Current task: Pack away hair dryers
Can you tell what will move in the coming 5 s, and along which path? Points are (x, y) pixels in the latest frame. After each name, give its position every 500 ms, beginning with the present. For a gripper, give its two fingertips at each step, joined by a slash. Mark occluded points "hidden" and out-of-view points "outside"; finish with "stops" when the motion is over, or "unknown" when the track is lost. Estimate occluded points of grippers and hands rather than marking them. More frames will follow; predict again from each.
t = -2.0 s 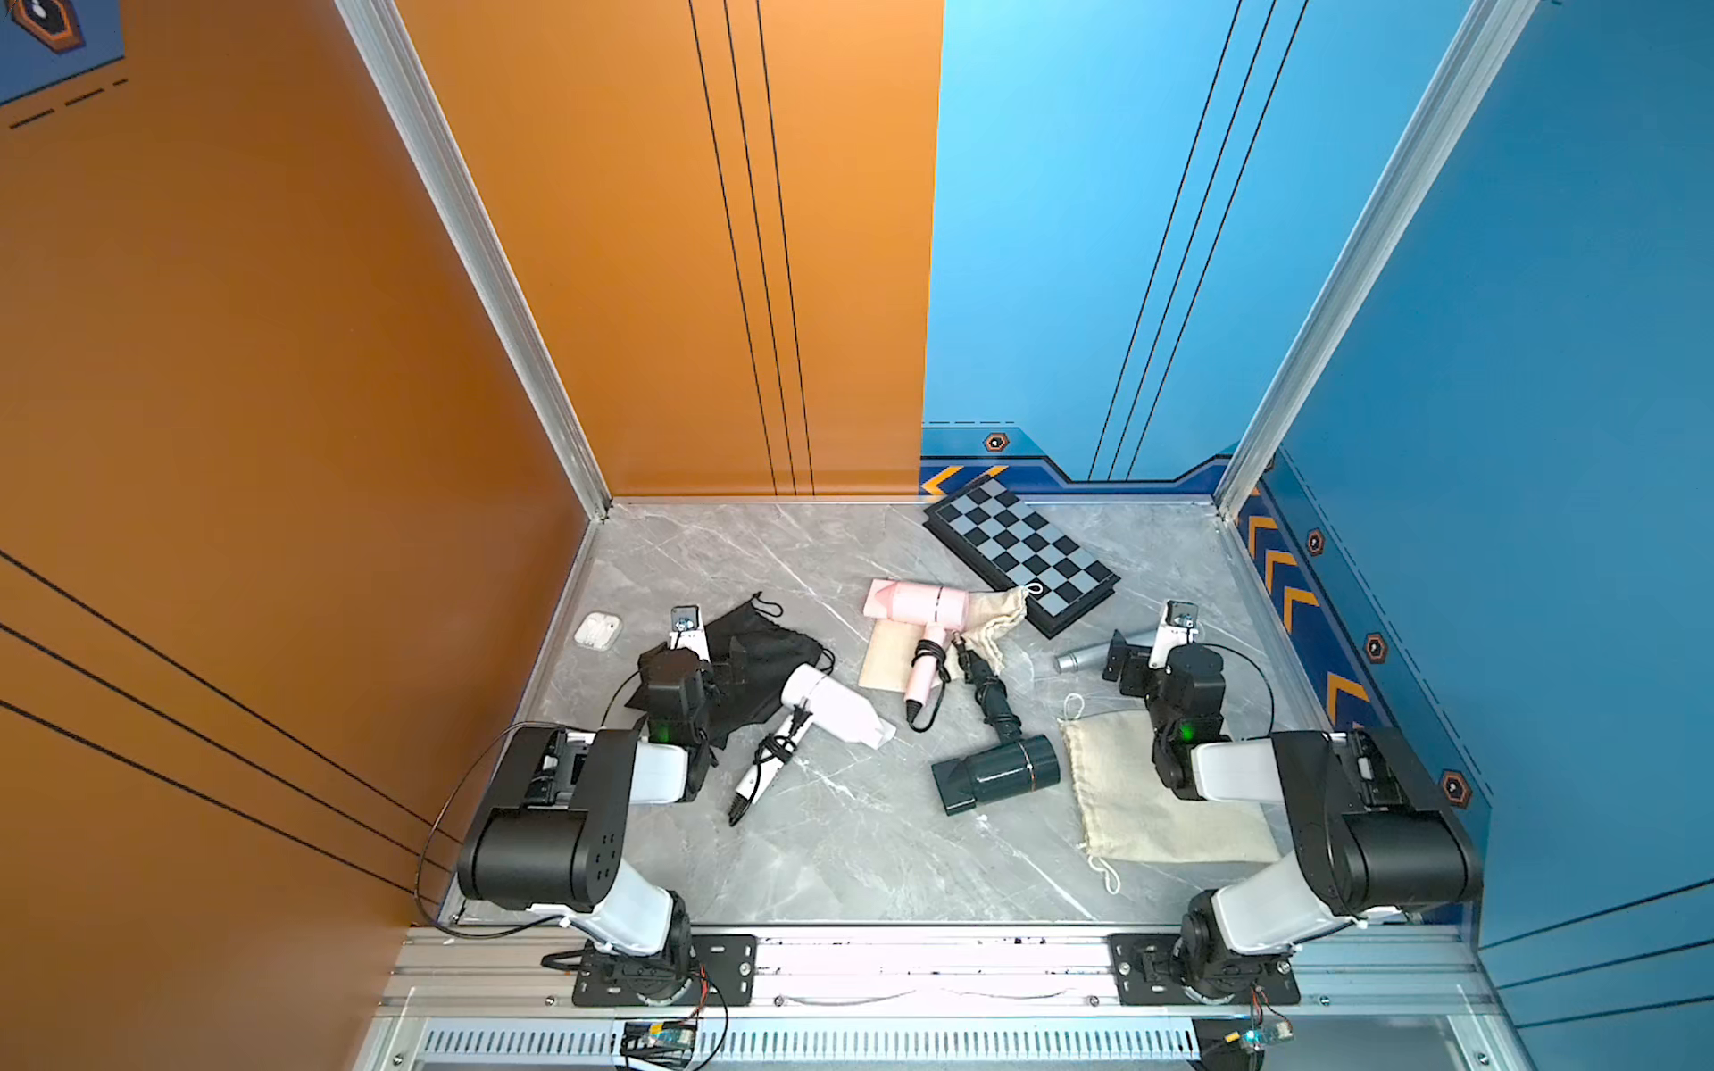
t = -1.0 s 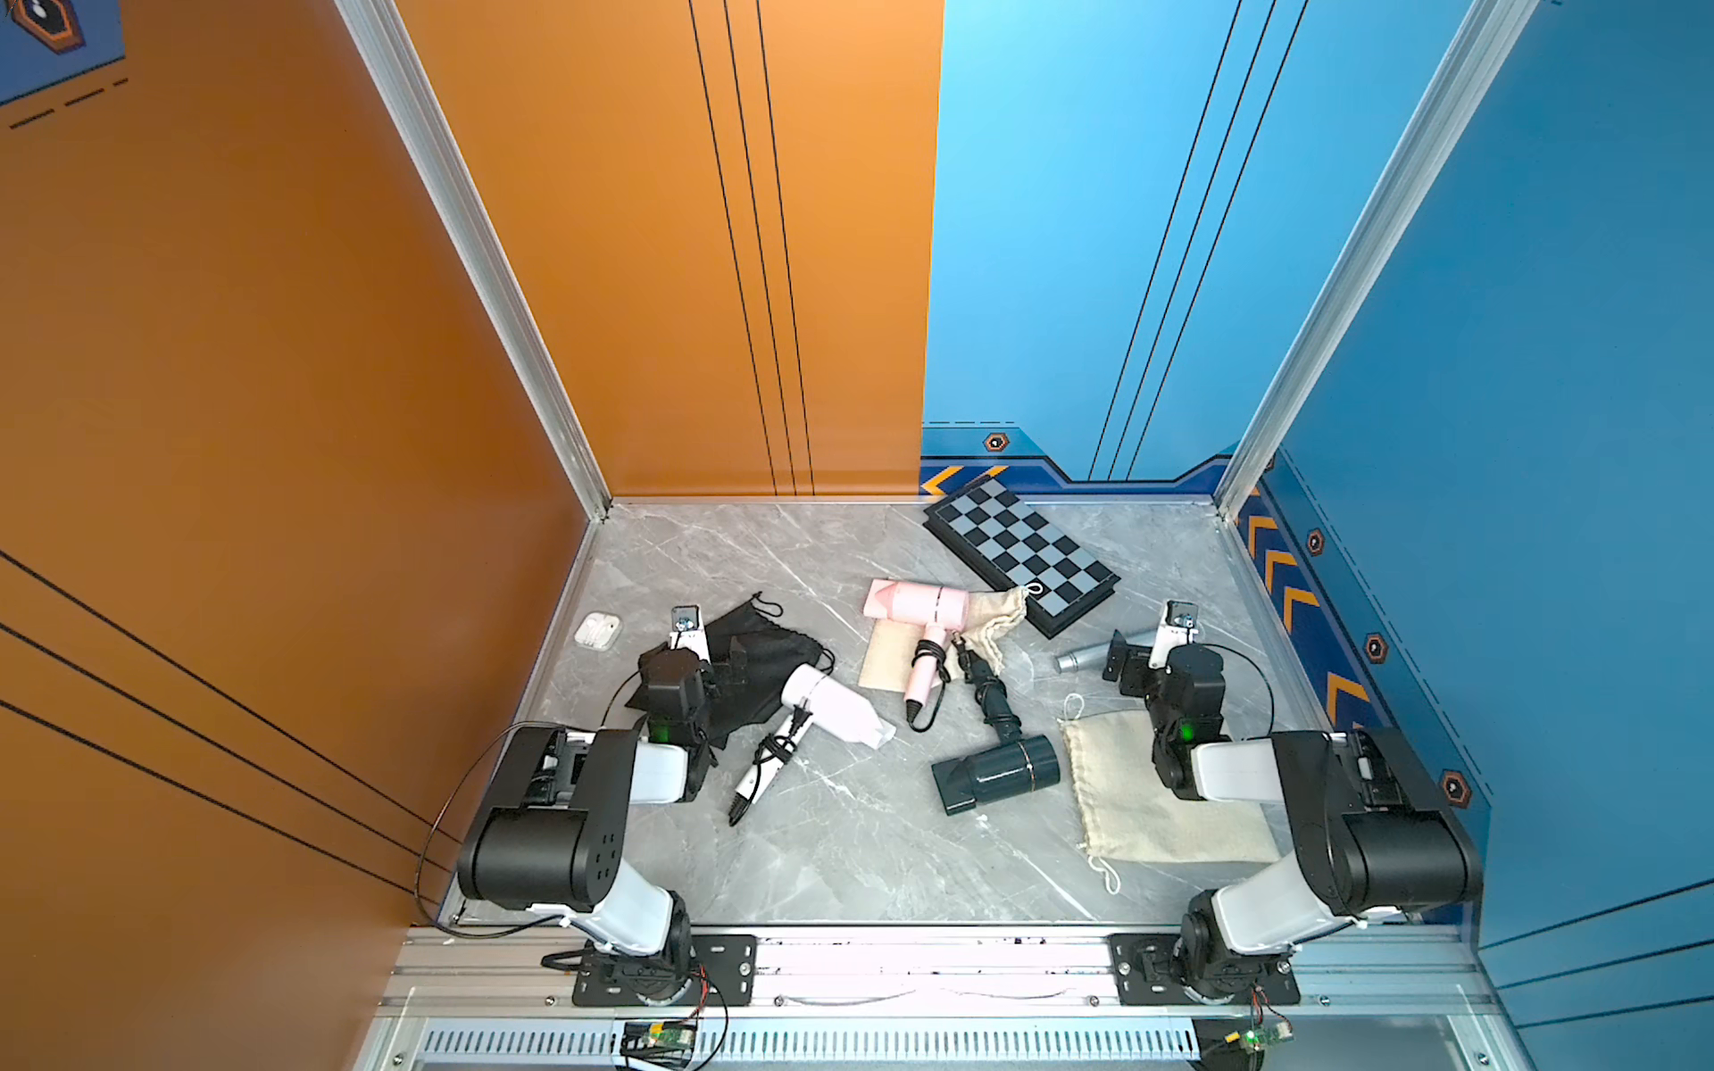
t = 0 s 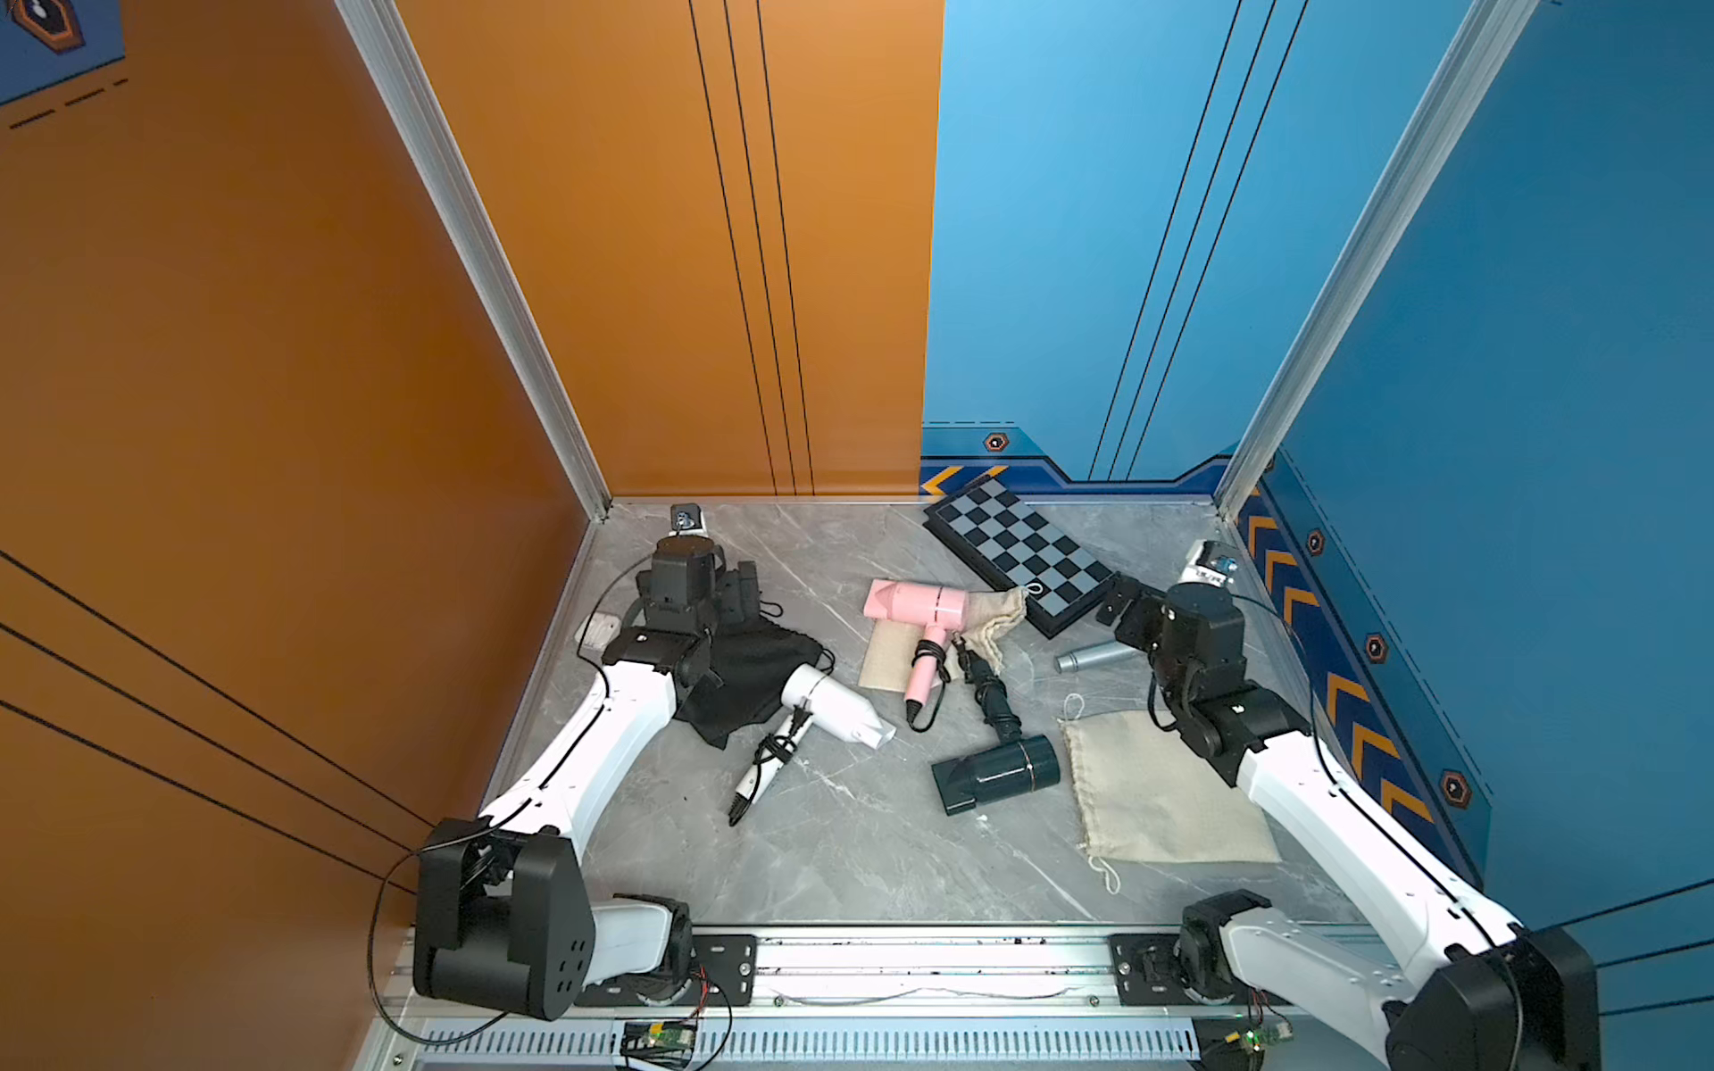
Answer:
white hair dryer: (817, 726) (817, 726) (817, 726) (817, 726) (817, 726) (817, 726) (817, 726) (817, 720) (817, 714) (823, 681) (830, 643)
robot's left gripper: (675, 575)/(745, 569) (672, 624)/(742, 610) (673, 684)/(726, 645) (675, 689)/(721, 644) (672, 687)/(718, 641) (665, 683)/(711, 639) (662, 684)/(709, 639) (666, 683)/(713, 640) (666, 683)/(714, 640) (680, 681)/(728, 642) (732, 650)/(786, 634)
robot's right gripper: (1113, 577)/(1181, 603) (929, 636)/(993, 617) (840, 719)/(884, 669) (822, 736)/(860, 683) (818, 740)/(854, 686) (823, 732)/(859, 680) (828, 741)/(861, 691) (828, 729)/(858, 687) (828, 721)/(852, 688) (842, 708)/(869, 676) (849, 657)/(881, 629)

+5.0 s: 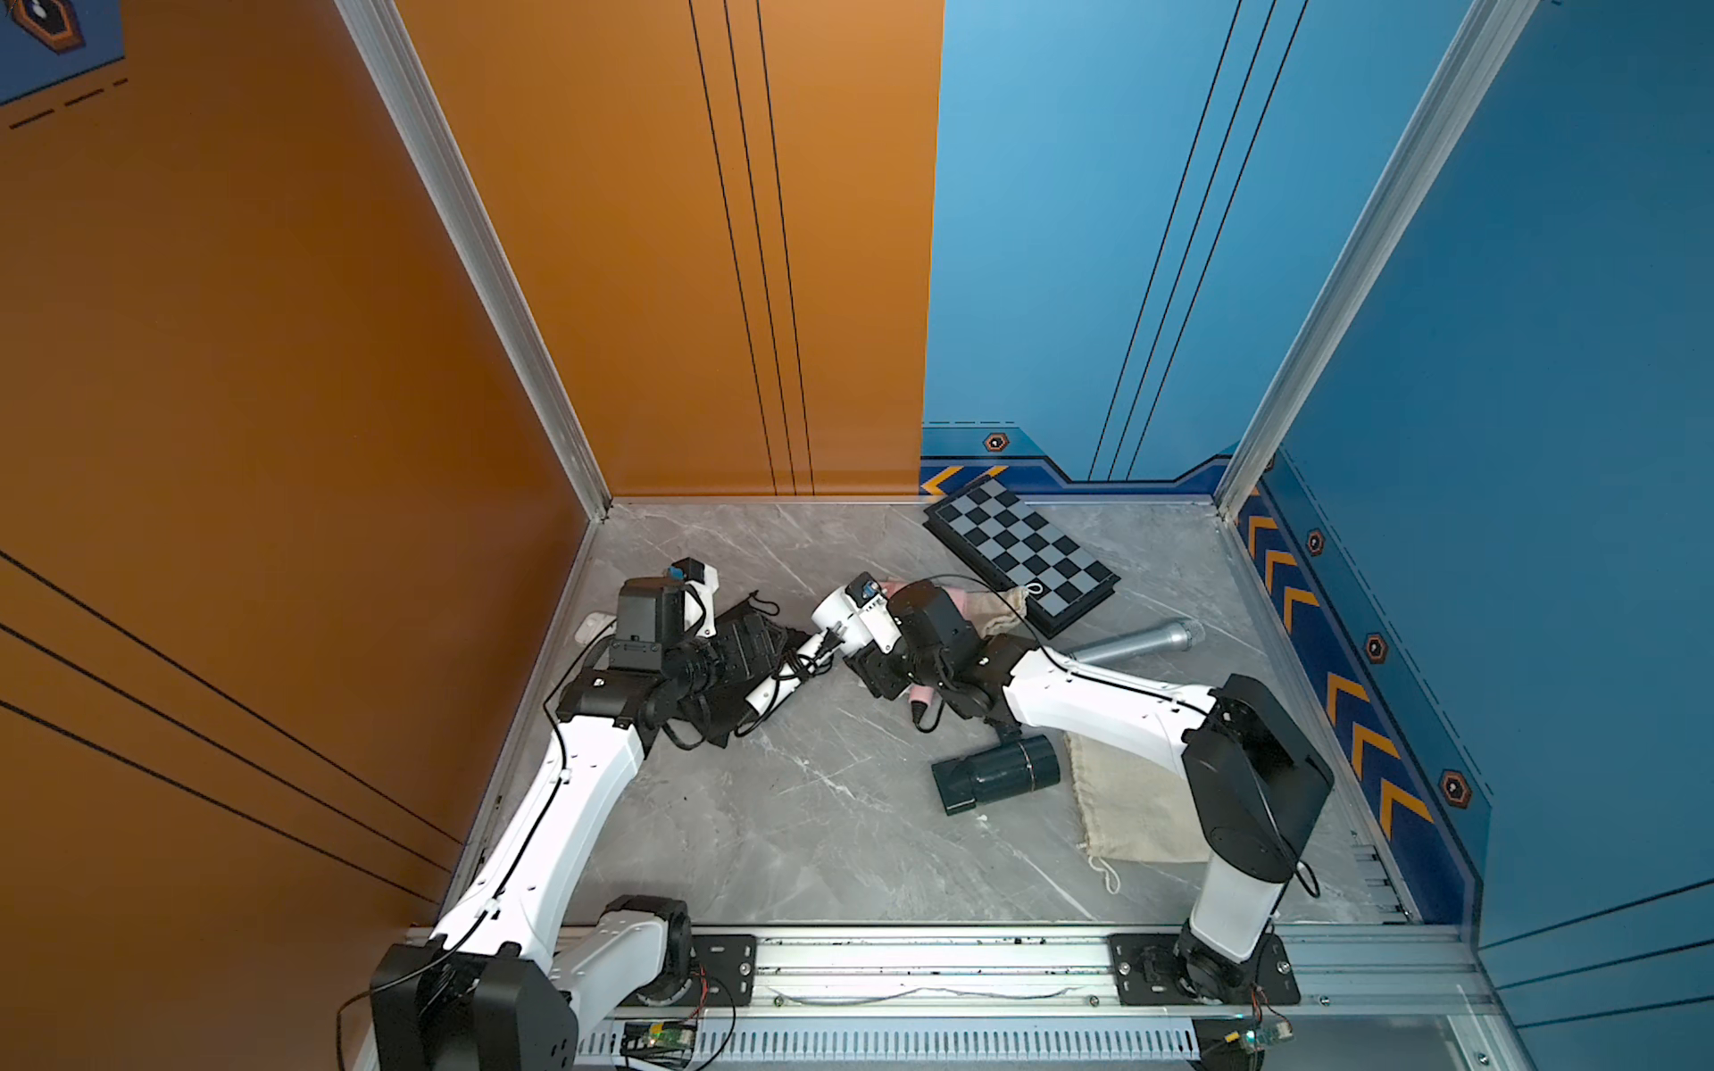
white hair dryer: (830, 643) (852, 608) (860, 602) (862, 597) (860, 596) (864, 591) (871, 581) stops
robot's left gripper: (732, 650)/(786, 634) (775, 626)/(828, 628) (810, 616)/(859, 632) (809, 630)/(855, 647) (814, 633)/(853, 649) (823, 635)/(849, 646) (824, 609)/(851, 621) (837, 589)/(867, 596) (838, 581)/(868, 586) (839, 573)/(869, 578) (827, 580)/(856, 585)
robot's right gripper: (849, 657)/(881, 629) (877, 623)/(908, 593) (883, 622)/(914, 589) (883, 616)/(913, 584) (880, 618)/(911, 585) (879, 616)/(912, 582) (878, 601)/(919, 579) (879, 583)/(925, 578) (874, 575)/(919, 574) (870, 557)/(924, 560) (919, 537)/(970, 540)

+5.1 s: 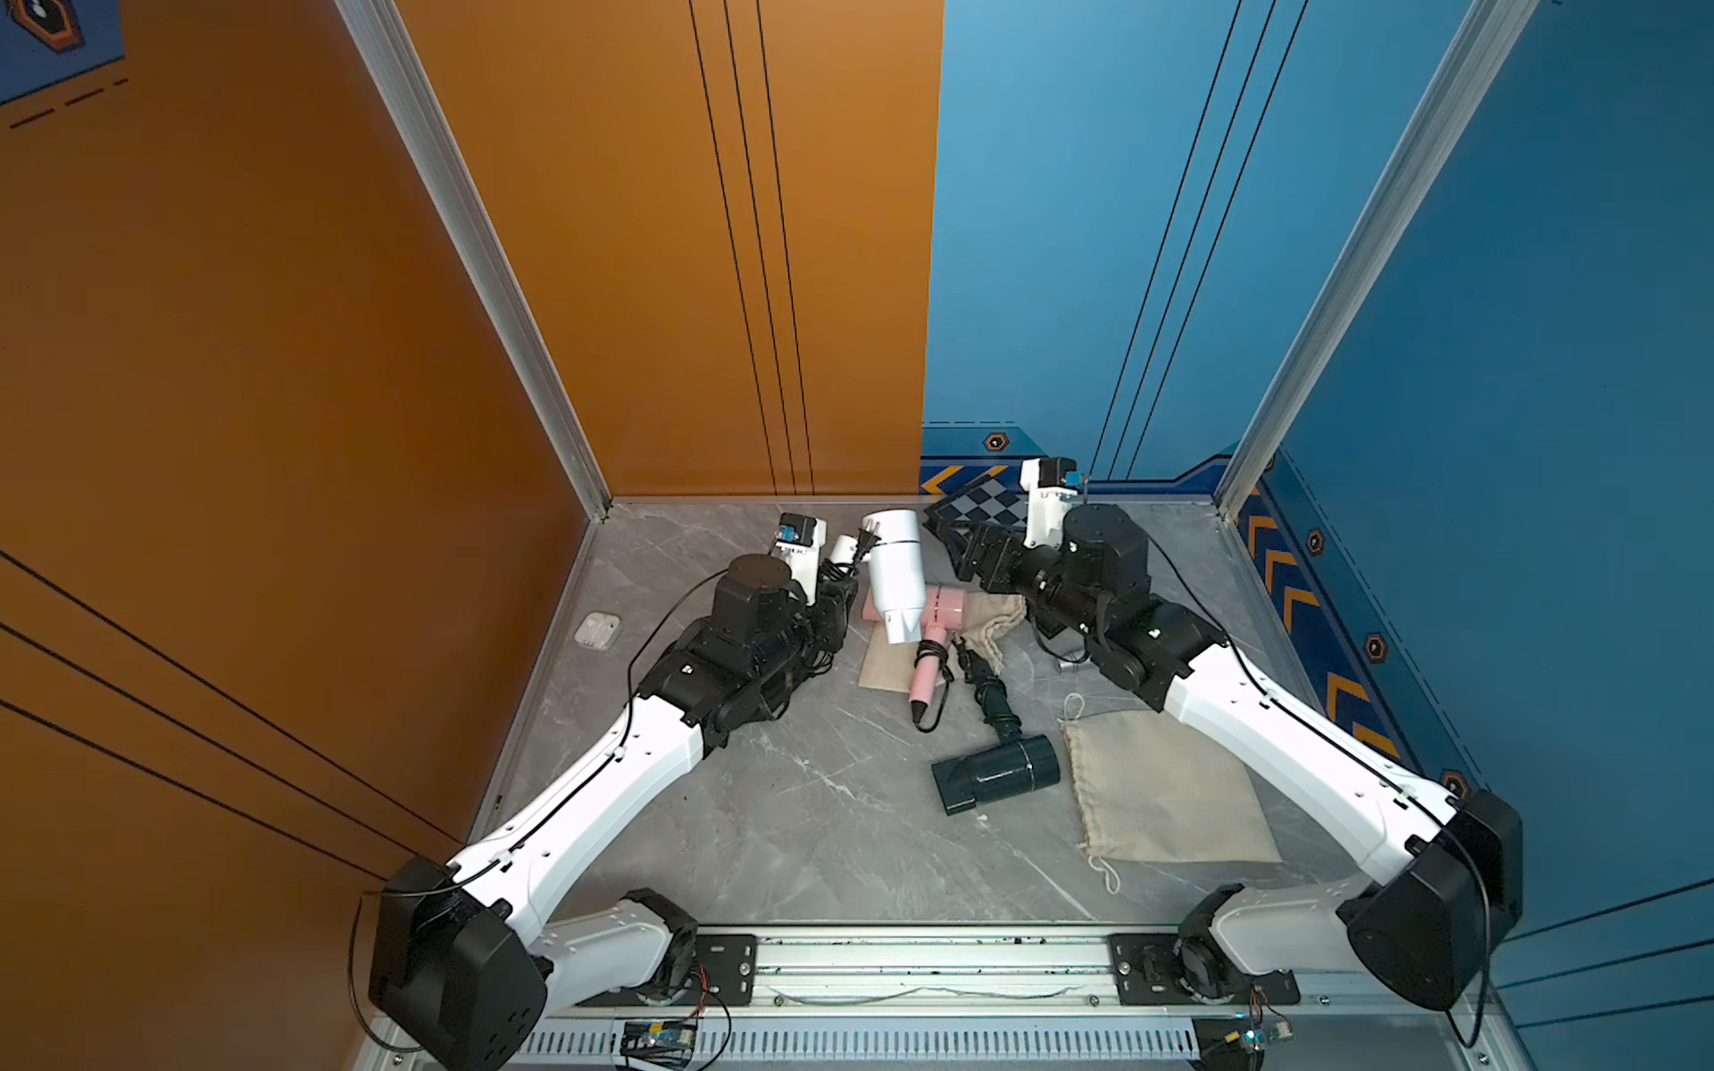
white hair dryer: (881, 576) (908, 581) (928, 572) (938, 557) (932, 540) (924, 522) (925, 513) (926, 519) (923, 521) (919, 544) (920, 553)
robot's left gripper: (829, 580)/(857, 586) (853, 583)/(879, 592) (878, 567)/(903, 578) (883, 558)/(908, 568) (888, 535)/(914, 539) (886, 519)/(913, 521) (884, 513)/(911, 514) (887, 517)/(910, 521) (876, 516)/(907, 521) (837, 519)/(871, 527) (811, 562)/(826, 561)
robot's right gripper: (941, 526)/(988, 532) (934, 511)/(965, 516) (930, 510)/(955, 515) (936, 494)/(952, 500) (939, 472)/(954, 483) (950, 452)/(963, 466) (935, 454)/(951, 469) (914, 493)/(928, 502) (909, 494)/(923, 501) (903, 515)/(921, 516) (904, 524)/(923, 524)

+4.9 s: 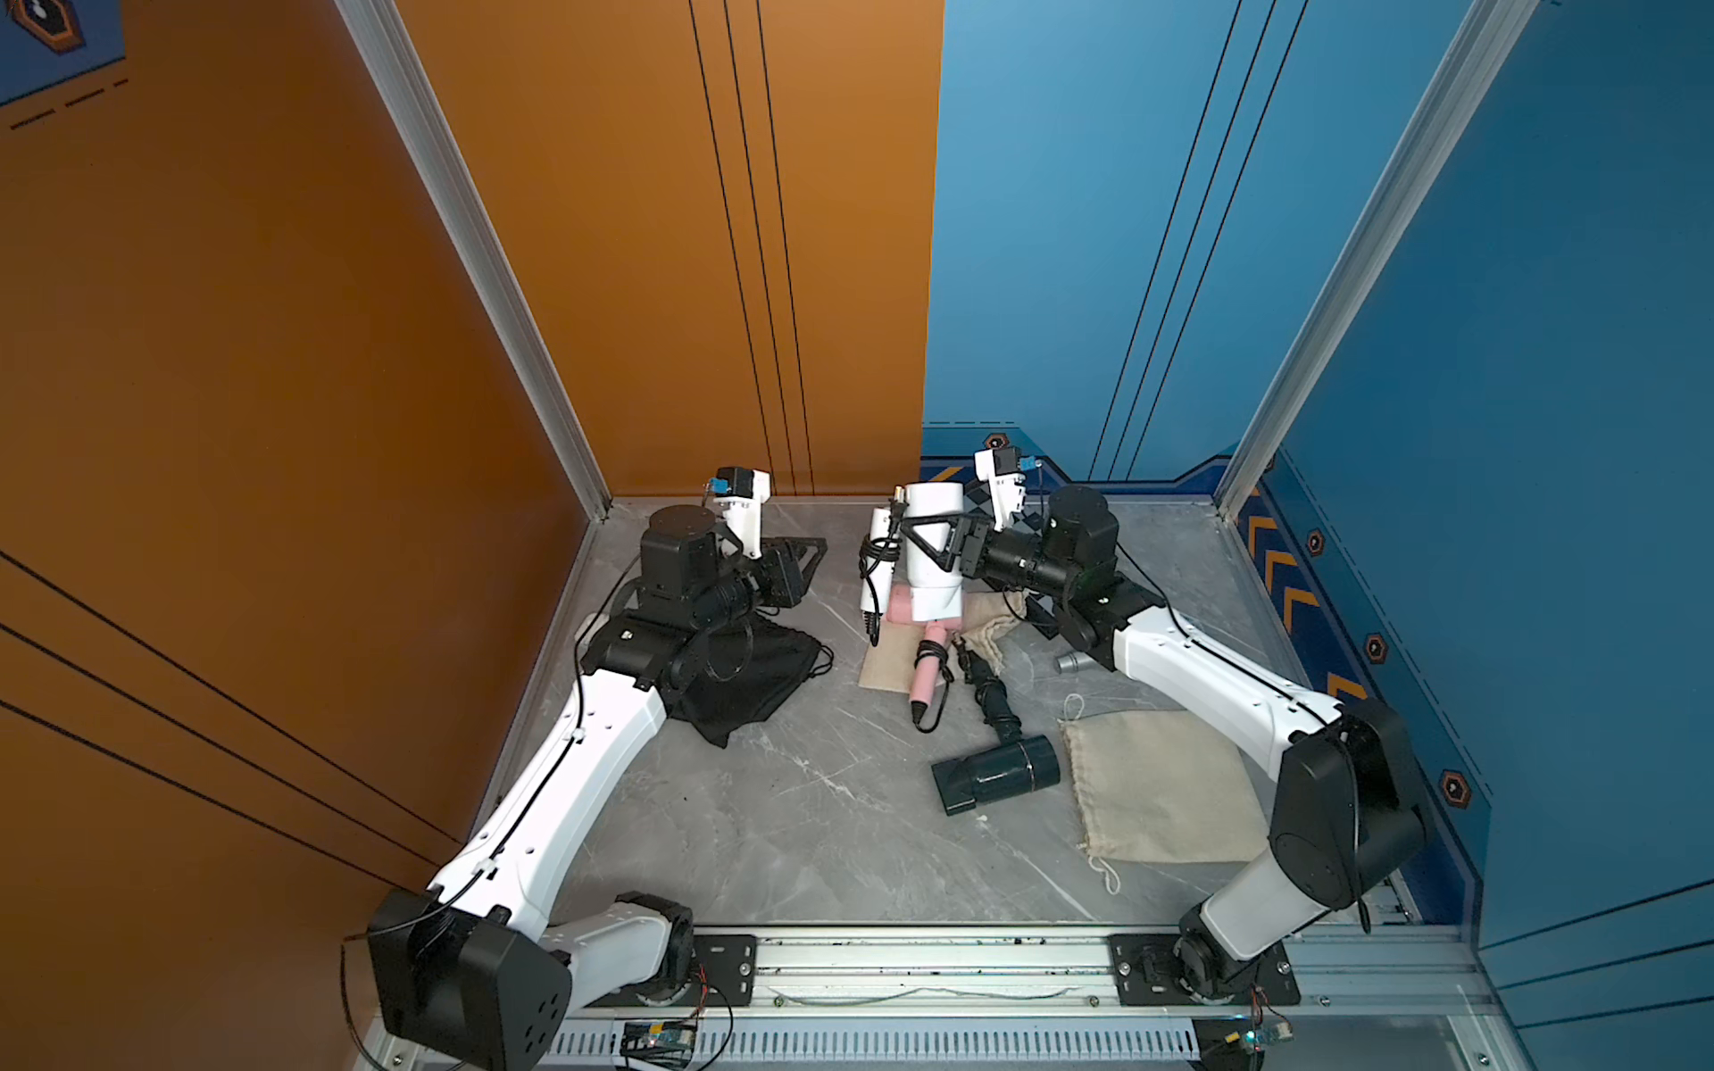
white hair dryer: (921, 552) (917, 552) (913, 546) (912, 544) (907, 560) (901, 569) (902, 548) (900, 536) (891, 538) (882, 541) (863, 547)
robot's left gripper: (807, 546)/(826, 546) (853, 592)/(867, 591) (858, 579)/(868, 579) (869, 576)/(879, 575) (800, 548)/(834, 541) (813, 614)/(840, 602) (845, 590)/(868, 581) (863, 560)/(882, 555) (869, 546)/(880, 543) (853, 544)/(864, 541) (820, 549)/(838, 546)
robot's right gripper: (904, 524)/(924, 524) (892, 529)/(911, 527) (894, 519)/(918, 519) (891, 514)/(916, 515) (886, 542)/(912, 543) (889, 531)/(905, 543) (893, 513)/(903, 527) (890, 504)/(898, 519) (891, 492)/(897, 507) (907, 509)/(926, 524) (995, 600)/(1043, 611)

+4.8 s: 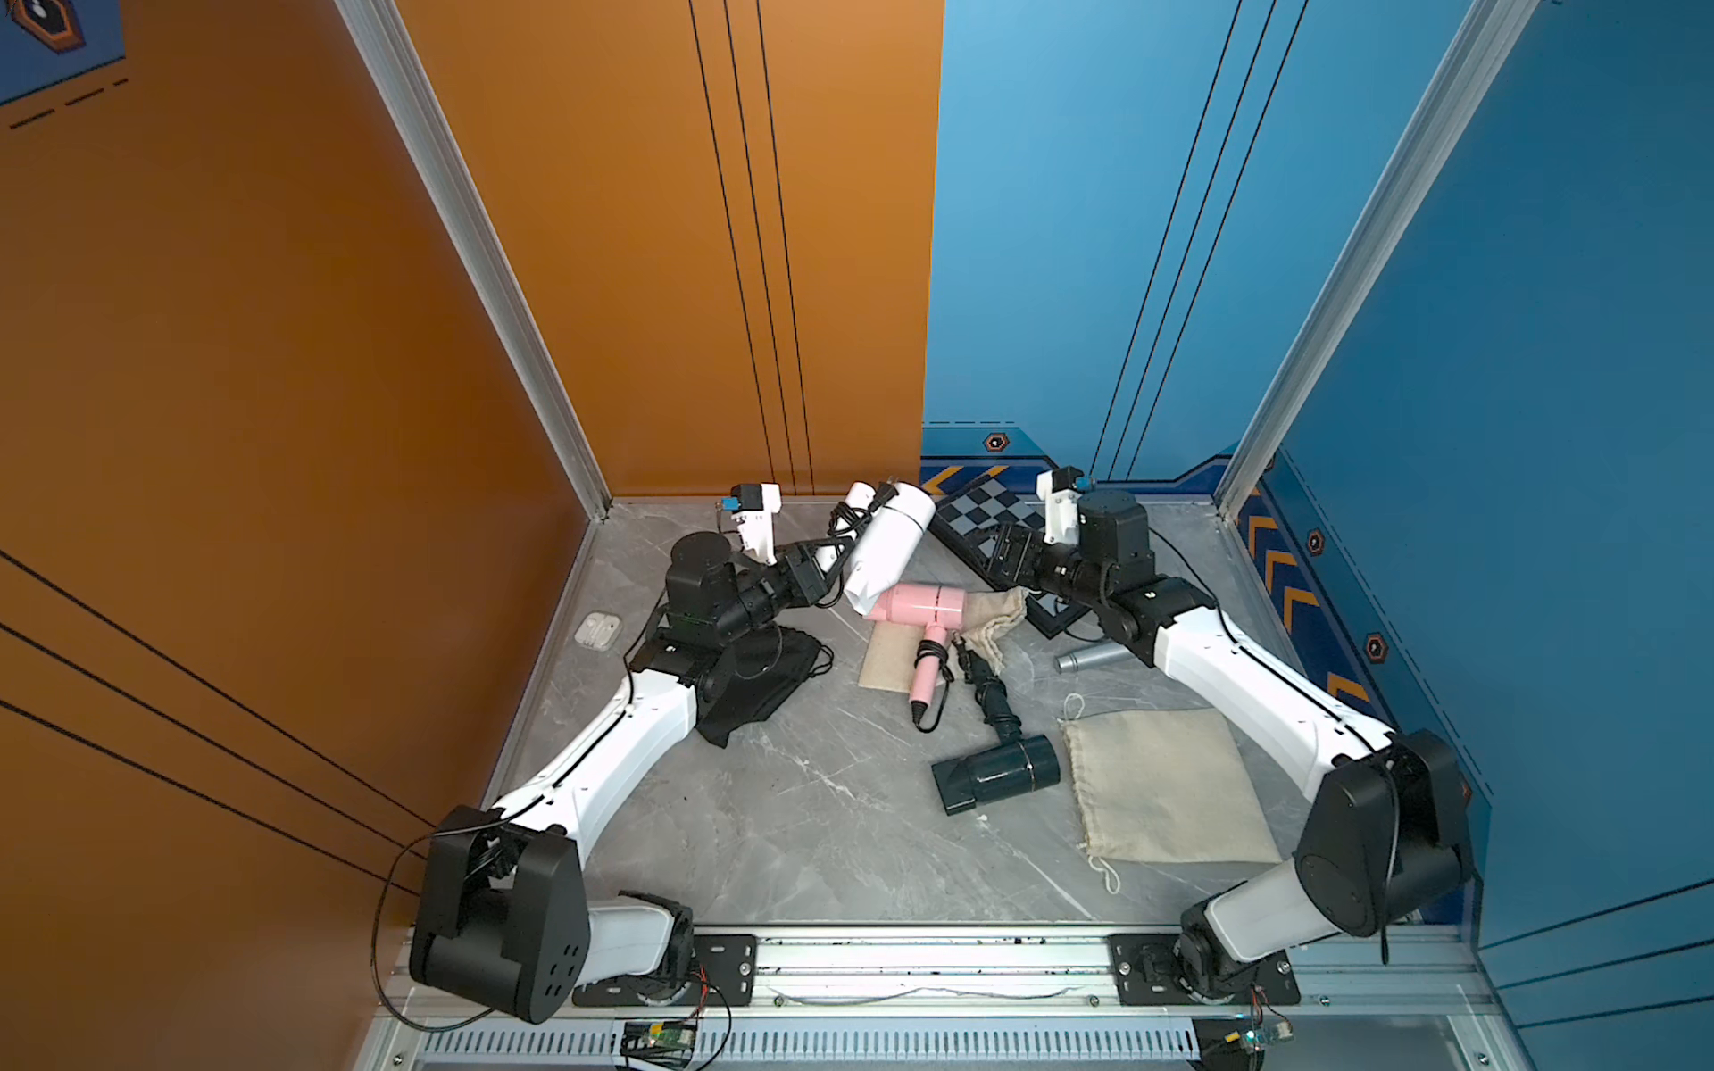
white hair dryer: (876, 544) (837, 553) (817, 556) (809, 554) (817, 557) (827, 563) (830, 565) (840, 576) (860, 595) (901, 629) (953, 683)
dark green hair dryer: (994, 752) (994, 752) (958, 744) (900, 731) stops
large beige drawstring bag: (1162, 790) (1162, 790) (1162, 790) (1162, 790) (1162, 790) (1162, 790) (1155, 786) (1121, 755) (1086, 724) (1073, 715) (1063, 712)
robot's left gripper: (835, 545)/(851, 542) (789, 564)/(811, 560) (775, 558)/(798, 555) (768, 551)/(791, 547) (772, 554)/(794, 550) (784, 558)/(807, 554) (790, 559)/(813, 556) (799, 562)/(821, 558) (814, 583)/(834, 578) (862, 627)/(880, 625) (916, 666)/(932, 665)
robot's right gripper: (969, 542)/(1011, 554) (1021, 698)/(1073, 712) (985, 744)/(1036, 756) (928, 725)/(977, 729) (1048, 762)/(1106, 759) (1066, 787)/(1110, 782) (1077, 785)/(1084, 784) (1053, 725)/(1054, 725) (1033, 690)/(1034, 690) (1045, 673)/(1046, 672) (1042, 664)/(1043, 663)

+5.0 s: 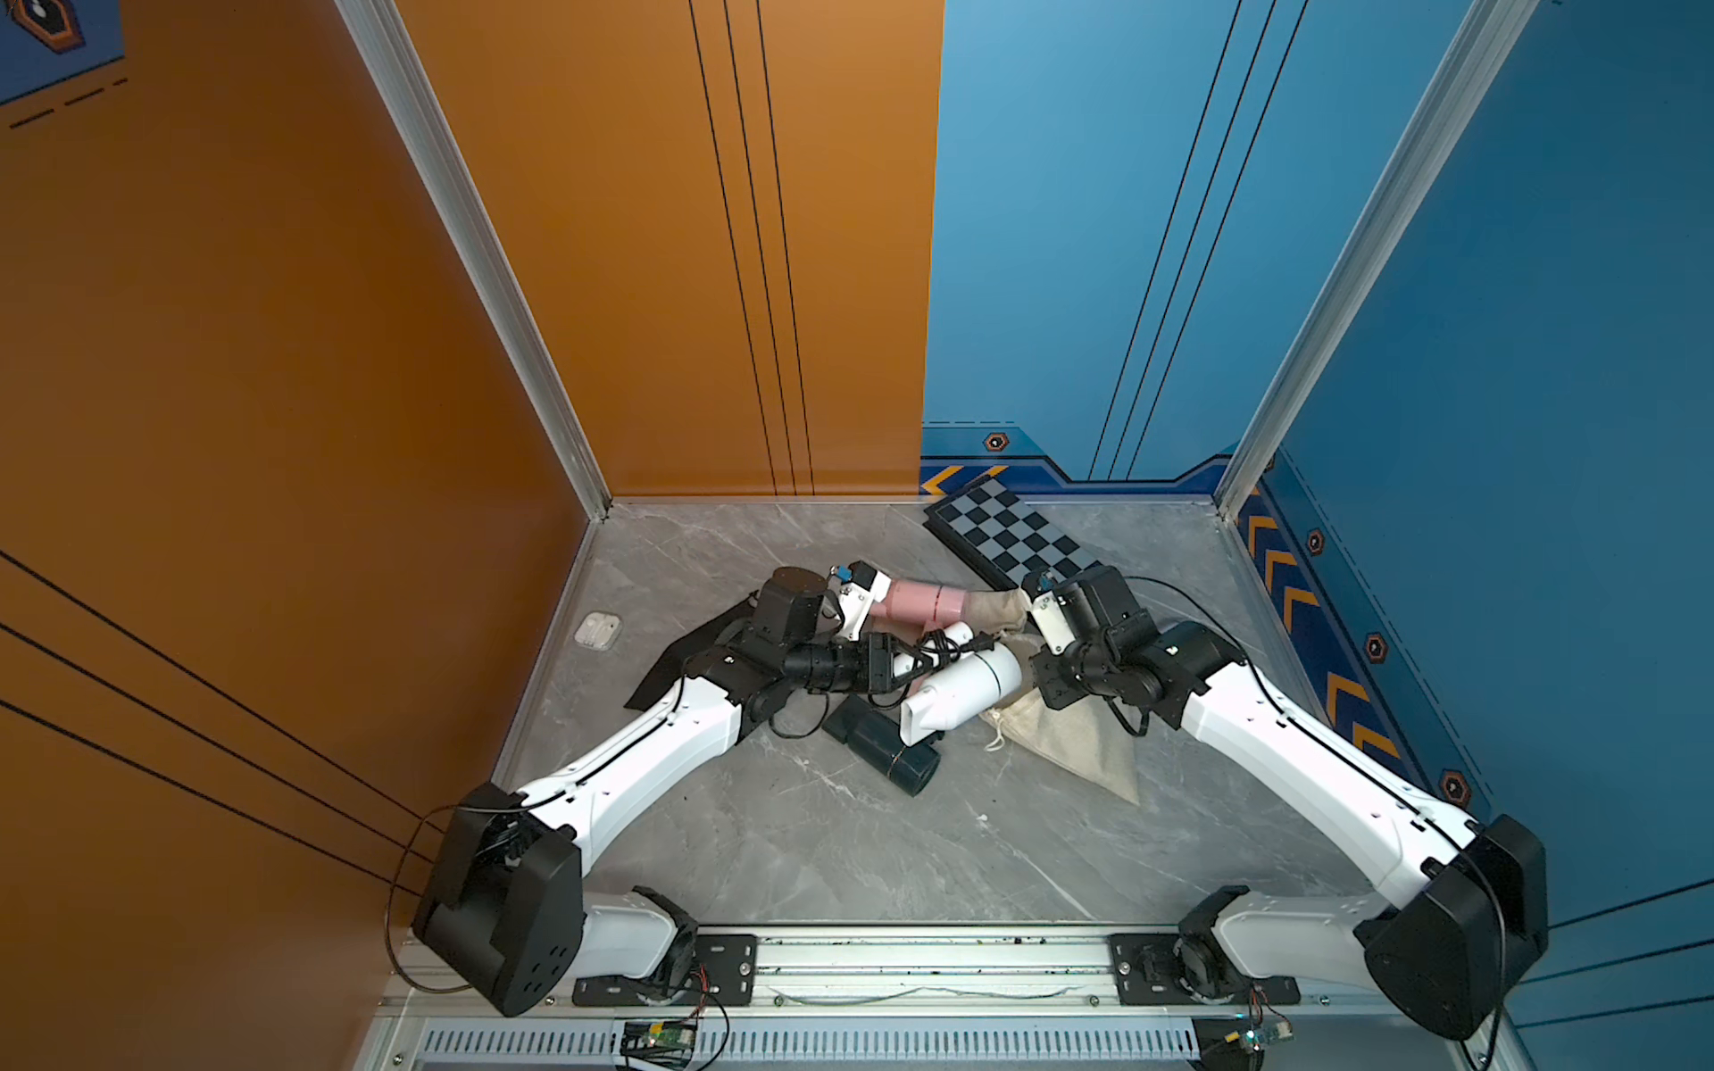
white hair dryer: (953, 683) (961, 696) (968, 710) (973, 716) (968, 700) (959, 673) (959, 664) (964, 661) (967, 653) hidden hidden
large beige drawstring bag: (1063, 712) (1075, 705) (1086, 698) (1087, 687) (1071, 673) (1054, 669) (1047, 675) (1031, 656) (1023, 645) (994, 640) (937, 611)
robot's left gripper: (916, 666)/(932, 665) (936, 653)/(953, 653) (944, 684)/(961, 689) (959, 689)/(976, 696) (941, 669)/(960, 675) (935, 646)/(955, 651) (949, 635)/(969, 641) (957, 632)/(977, 637) (958, 612)/(985, 617) (941, 561)/(985, 571) (797, 551)/(844, 546)
robot's right gripper: (1042, 664)/(1043, 663) (1035, 660)/(1036, 660) (1036, 647)/(1037, 647) (1033, 640)/(1033, 639) (1022, 645)/(1023, 645) (1000, 648)/(1000, 647) (988, 638)/(989, 638) (983, 629)/(983, 628) (985, 617)/(986, 617) (1010, 593)/(1011, 593) (968, 516)/(969, 516)

